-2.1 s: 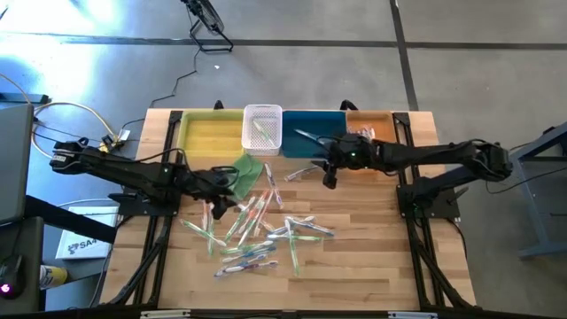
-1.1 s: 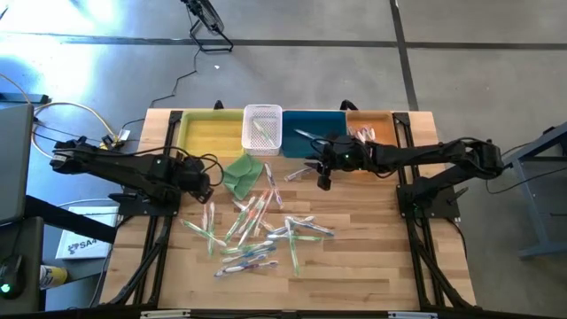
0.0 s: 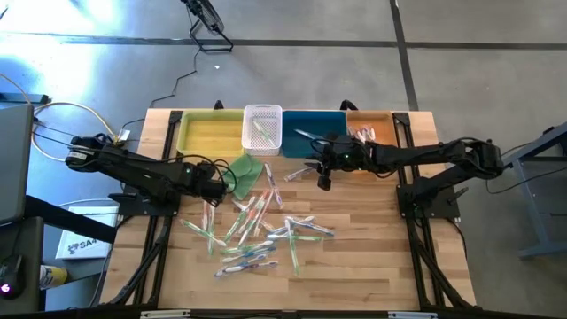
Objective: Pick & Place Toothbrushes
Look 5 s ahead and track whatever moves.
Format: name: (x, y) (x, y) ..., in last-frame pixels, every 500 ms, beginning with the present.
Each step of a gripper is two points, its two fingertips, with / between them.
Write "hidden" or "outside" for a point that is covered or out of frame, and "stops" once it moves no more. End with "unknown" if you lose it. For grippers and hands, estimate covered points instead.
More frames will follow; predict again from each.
orange wrapped toothbrush: (206, 206) (206, 206) (206, 206) (206, 206) (206, 206) (207, 206) (206, 202) hidden hidden hidden (212, 123)
robot's left gripper: (200, 182)/(210, 189) (204, 182)/(214, 190) (204, 187)/(214, 193) (201, 188)/(211, 194) (203, 191)/(212, 197) (208, 194)/(211, 196) (216, 189)/(216, 189) (233, 169)/(233, 169) (240, 151)/(240, 151) (228, 133)/(229, 133) (222, 123)/(222, 123)

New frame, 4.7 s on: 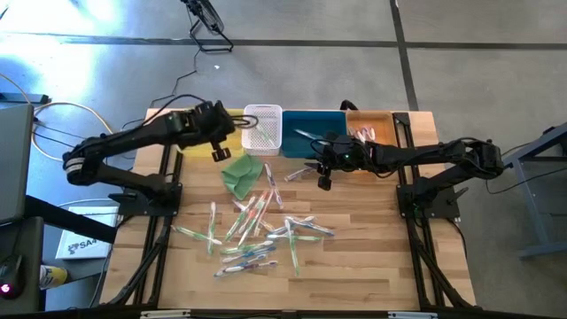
orange wrapped toothbrush: hidden (212, 123) (210, 128) (213, 129) (214, 134) (216, 137) (217, 137) (217, 137) hidden (217, 137) (217, 137)
robot's left gripper: (225, 129)/(225, 129) (223, 121)/(223, 122) (223, 124)/(224, 124) (225, 125)/(225, 125) (226, 131)/(226, 131) (224, 128)/(227, 134) (230, 124)/(233, 131) (237, 125)/(240, 134) (246, 147)/(247, 157) (243, 173)/(241, 183) (243, 189)/(239, 199)

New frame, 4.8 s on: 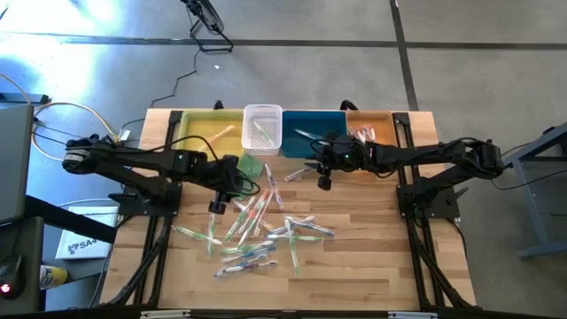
robot's left gripper: (243, 185)/(240, 195) (243, 191)/(238, 200) (241, 201)/(235, 210) (236, 210)/(229, 217) (242, 211)/(235, 219) (240, 216)/(233, 223) (229, 226)/(222, 233) (218, 237)/(210, 244) (218, 239)/(211, 248) stops

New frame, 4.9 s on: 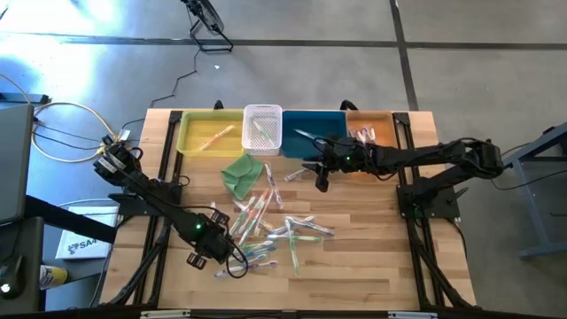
robot's left gripper: (218, 239)/(213, 247) (219, 241)/(216, 246) (220, 240)/(219, 243) (220, 239)/(216, 245) (217, 244)/(216, 245) (223, 240)/(222, 240) (255, 208)/(255, 209) (270, 134)/(270, 135) (270, 90)/(270, 91) (279, 107)/(279, 108) (275, 108)/(275, 108)

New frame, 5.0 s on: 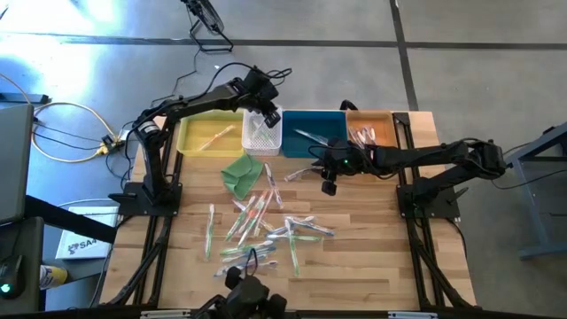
robot's left gripper: (275, 108)/(275, 108) (271, 107)/(273, 110) (270, 103)/(274, 113) (281, 117)/(282, 127) (291, 120)/(290, 132) (274, 138)/(274, 151) (247, 155)/(247, 169) (230, 162)/(231, 175) stops
robot's right gripper: (312, 170)/(312, 166) (312, 170)/(312, 166) (312, 170)/(312, 166) (313, 170)/(313, 166) (315, 172)/(316, 168) (315, 172)/(315, 168) (306, 166)/(307, 162) (305, 165)/(307, 162) (300, 164)/(301, 161) (294, 170)/(296, 167) (291, 171)/(293, 168)

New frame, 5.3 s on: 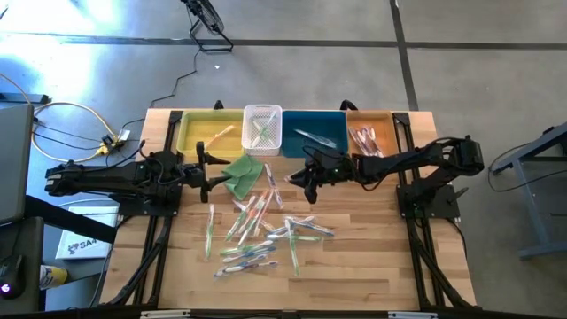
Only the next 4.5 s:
robot's right gripper: (290, 181)/(291, 178) (290, 183)/(291, 180) (290, 183)/(291, 179) (289, 182)/(290, 178) (287, 179)/(287, 175) (287, 171)/(288, 166) (286, 173)/(288, 164) (286, 175)/(288, 169) (291, 184)/(292, 178) (298, 199)/(298, 194)

